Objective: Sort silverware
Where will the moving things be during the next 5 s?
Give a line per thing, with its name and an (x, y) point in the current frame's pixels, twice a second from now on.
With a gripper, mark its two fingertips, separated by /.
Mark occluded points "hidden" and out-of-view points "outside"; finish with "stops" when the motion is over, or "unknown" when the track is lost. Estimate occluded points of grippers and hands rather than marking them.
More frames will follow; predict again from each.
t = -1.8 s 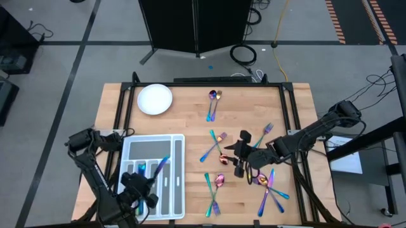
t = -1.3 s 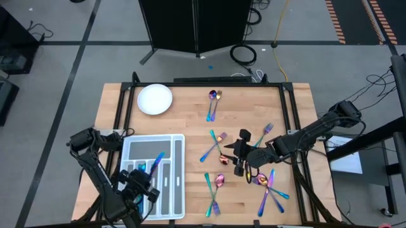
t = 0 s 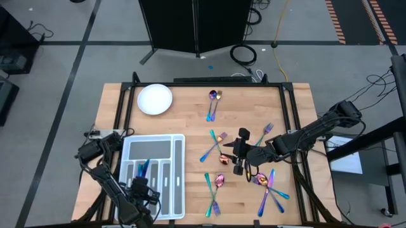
robot's left gripper: (142, 187)/(144, 187) (139, 192)/(144, 193) (140, 184)/(144, 186) (192, 185)/(193, 190) (216, 189)/(214, 194) (207, 177)/(205, 182) (208, 164)/(207, 170) stops
robot's right gripper: (221, 153)/(223, 146) (221, 153)/(222, 146) (221, 153)/(222, 146) (225, 169)/(225, 162) (250, 196)/(253, 191) (258, 202)/(263, 200) (261, 199)/(267, 198) (269, 188)/(276, 186) (261, 193)/(268, 192) (261, 198)/(268, 197) (262, 197)/(268, 196)

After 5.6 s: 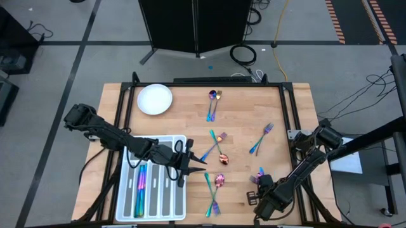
robot's right gripper: (264, 196)/(265, 196) (264, 197)/(265, 197) (266, 198)/(266, 198) (263, 198)/(267, 197) (264, 197)/(268, 196) (263, 198)/(266, 197) (263, 198)/(265, 198) (265, 201)/(266, 201) (266, 204)/(267, 204) (270, 210)/(270, 210) (270, 208)/(270, 208)

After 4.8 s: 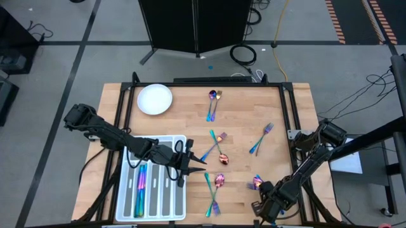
iridescent table knife: (265, 199) (265, 199) (265, 198) (265, 199) (263, 191) (263, 185) (262, 183) (262, 183) (262, 182) (262, 179) (261, 176)
spoon with blue-purple handle: (267, 194) (267, 194) (268, 189) (270, 188) stops
robot's right gripper: (270, 209)/(270, 209) (269, 203)/(269, 203) (267, 198)/(267, 198) (265, 203)/(265, 203) (268, 200)/(268, 200) (265, 187)/(265, 187) (267, 197)/(267, 197) (267, 200)/(267, 200) (267, 200)/(267, 200) (267, 189)/(267, 189) (273, 177)/(273, 177)

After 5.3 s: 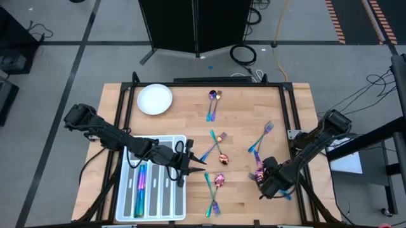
spoon with blue-purple handle: (271, 185) (267, 196) (263, 205) stops
purple fork with teal handle: (267, 186) (263, 202) (259, 217) (259, 217) (259, 217) (258, 215) (258, 210) (259, 206) stops
robot's right gripper: (272, 177)/(272, 177) (269, 191)/(269, 191) (262, 196)/(262, 196) (253, 219)/(253, 219) (252, 224)/(252, 224) (249, 224)/(249, 224) (249, 215)/(249, 215) (254, 195)/(254, 195) (262, 176)/(265, 174) stops

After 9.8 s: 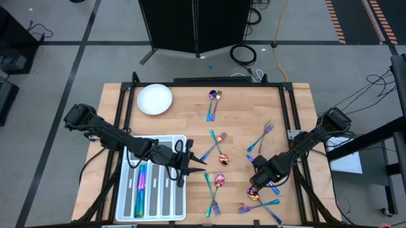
iridescent table knife: (263, 174) (263, 174) (263, 174) (263, 174) (263, 174) (261, 174) (250, 170) (239, 160) (236, 149) stops
robot's left gripper: (207, 165)/(206, 170) (207, 165)/(206, 170) (207, 165)/(206, 170) (207, 165)/(206, 170) (207, 165)/(206, 170) (207, 165)/(206, 170) (202, 157)/(201, 162) (212, 148)/(213, 150) (219, 140)/(221, 140) (225, 138)/(227, 138) (225, 132)/(227, 133)
robot's right gripper: (265, 177)/(266, 177) (263, 177)/(267, 175) (263, 179)/(266, 176) (265, 178)/(266, 177) (266, 177)/(267, 176) (265, 178)/(266, 177) (252, 174)/(253, 173) (236, 158)/(237, 158) (234, 148)/(235, 147) stops

